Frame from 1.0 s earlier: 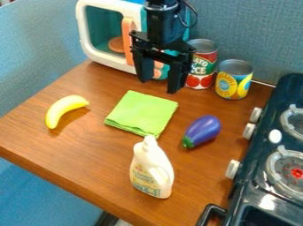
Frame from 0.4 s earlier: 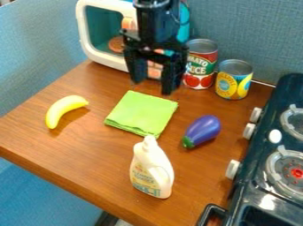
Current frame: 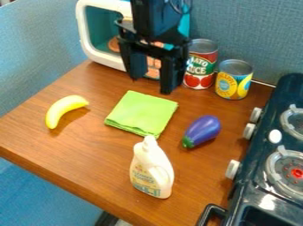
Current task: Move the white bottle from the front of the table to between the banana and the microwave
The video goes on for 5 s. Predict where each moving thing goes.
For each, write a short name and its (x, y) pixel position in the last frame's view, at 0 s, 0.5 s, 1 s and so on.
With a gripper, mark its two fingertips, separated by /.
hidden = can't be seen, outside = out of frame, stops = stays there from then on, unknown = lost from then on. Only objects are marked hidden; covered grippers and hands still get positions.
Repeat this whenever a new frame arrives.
white plastic bottle: (151, 169) (151, 169) (151, 169) (151, 169) (151, 169) (150, 167) (146, 160) (134, 106) (121, 75) (104, 65) (95, 64)
black robot gripper: (137, 78)/(166, 92) (148, 106)/(179, 126) (146, 122)/(177, 146) (139, 128)/(169, 151) (130, 130)/(158, 154) (136, 138)/(151, 150) (133, 132)/(144, 140) (114, 82)/(124, 87) (104, 51)/(113, 54) (92, 41)/(99, 44) (84, 39)/(92, 43)

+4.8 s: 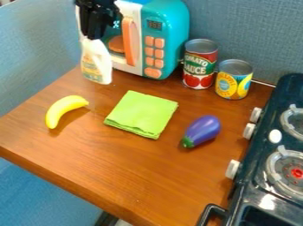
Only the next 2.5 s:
white plastic bottle: (96, 59) (94, 70) (94, 72) (93, 75) stops
black robot gripper: (85, 35)/(92, 39) (84, 46)/(92, 50) (85, 48)/(93, 51) (84, 53)/(101, 62) (106, 51)/(126, 63) (124, 50)/(146, 64)

